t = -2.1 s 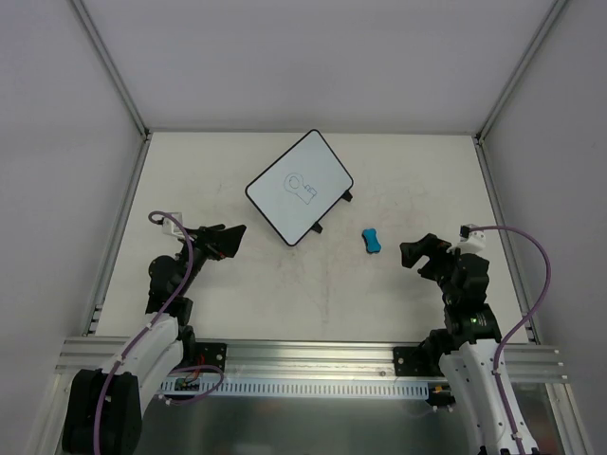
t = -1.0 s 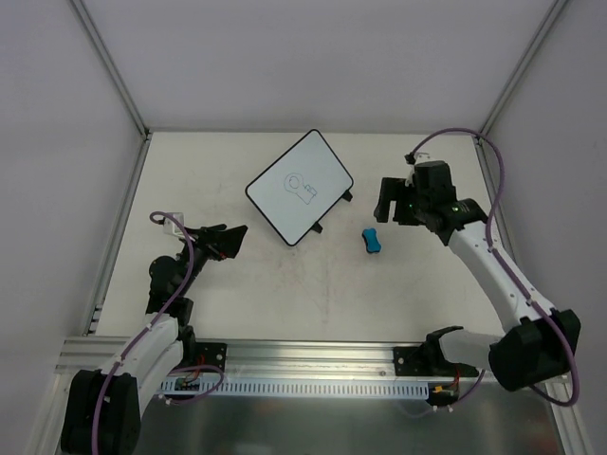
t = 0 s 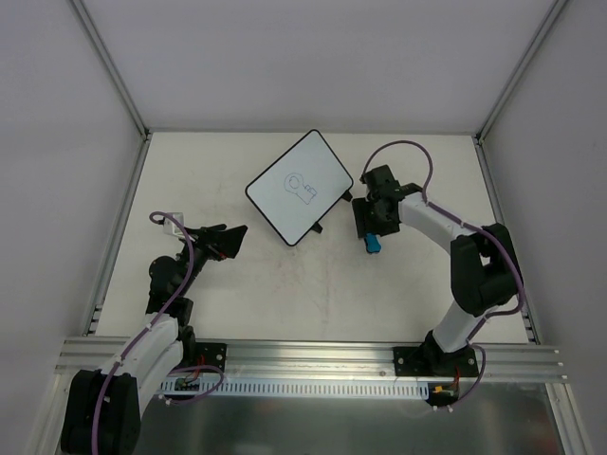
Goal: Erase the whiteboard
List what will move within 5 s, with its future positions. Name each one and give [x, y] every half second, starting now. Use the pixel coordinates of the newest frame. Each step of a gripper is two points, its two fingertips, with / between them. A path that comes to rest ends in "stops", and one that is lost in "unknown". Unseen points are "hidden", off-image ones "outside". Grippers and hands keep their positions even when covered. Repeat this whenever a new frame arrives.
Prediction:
blue bone-shaped eraser: [371, 241] [371, 241] [370, 240] [367, 223] [354, 161] [340, 148] [333, 152] [329, 151] [326, 147] [321, 157] [303, 161]
robot's left gripper: [226, 224]/[245, 225] [226, 224]/[245, 225] [226, 224]/[246, 226] [230, 228]/[249, 225] [234, 203]/[247, 201] [239, 191]/[251, 190] [250, 189]/[259, 189] [257, 192]/[262, 192] stops
robot's right gripper: [360, 236]/[379, 234] [361, 241]/[377, 239] [365, 239]/[373, 238] [363, 226]/[371, 225] [351, 157]/[360, 157] [336, 142]/[344, 142] [330, 149]/[338, 150] [327, 148]/[334, 148] [323, 146]/[330, 146] [318, 155]/[324, 155] [298, 160]/[305, 159]

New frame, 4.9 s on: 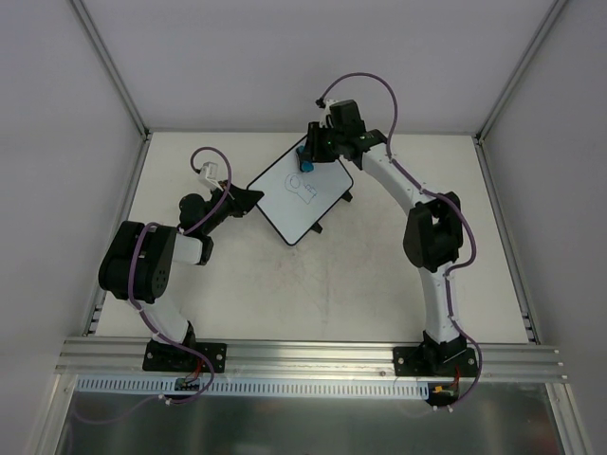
blue bone-shaped eraser: [304, 159] [293, 168] [299, 168] [316, 164] [327, 167] [293, 182] [279, 190] [278, 191] [305, 187] [315, 186] [319, 185]
robot's right gripper: [301, 157]/[308, 157] [288, 167]/[295, 166] [288, 167]/[295, 166] [315, 162]/[321, 164] [325, 165]/[331, 168] [287, 181]/[294, 180] [273, 190]/[280, 187] [273, 190]/[280, 188] [303, 185]/[310, 186] [312, 184]/[318, 187] [317, 183]/[322, 186]

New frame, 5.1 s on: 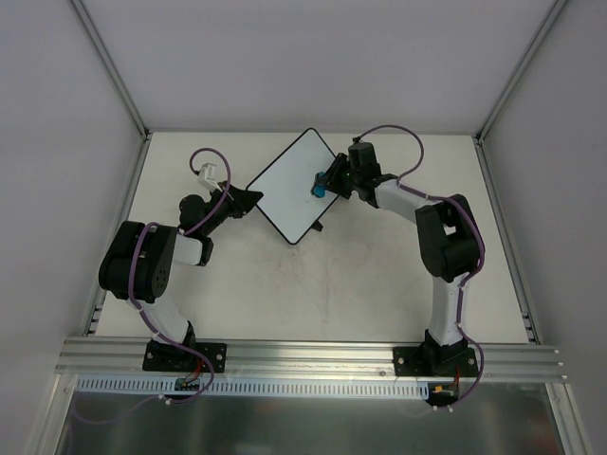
blue bone-shaped eraser: [320, 185] [309, 194] [294, 204] [306, 215] [339, 224] [358, 232] [360, 237] stops
robot's left gripper: [262, 193]/[262, 192] [261, 193]/[262, 192] [261, 192]/[262, 192] [262, 192]/[263, 192] [263, 192]/[263, 192] [263, 193]/[263, 193] [263, 193]/[263, 193] [263, 193]/[263, 193] [259, 199]/[267, 198] [253, 204]/[269, 202] [244, 211]/[262, 210]
robot's right gripper: [316, 183]/[322, 186] [305, 193]/[311, 195] [290, 203]/[296, 205] [296, 218]/[303, 218] [343, 216]/[351, 216] [358, 228]/[366, 228] [355, 236]/[363, 235] [348, 236]/[369, 234] [347, 236]/[370, 234] [348, 236]/[373, 234] [355, 233]/[385, 231]

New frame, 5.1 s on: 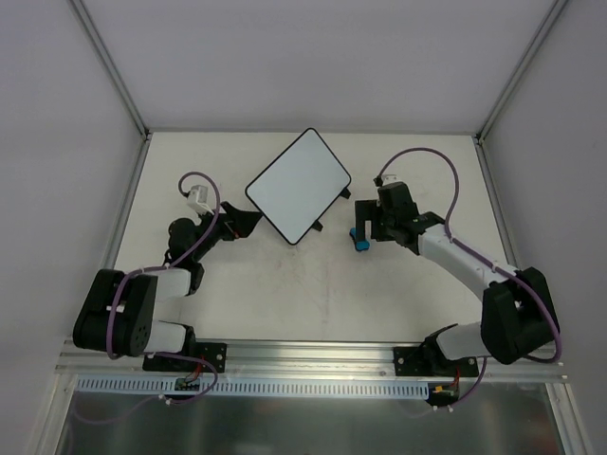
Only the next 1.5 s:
robot's left gripper: [242, 214]/[261, 213] [237, 226]/[256, 225] [227, 233]/[249, 234] [215, 237]/[240, 238]
robot's right gripper: [356, 231]/[387, 230] [372, 234]/[403, 233] [383, 239]/[414, 240] [379, 238]/[410, 237]

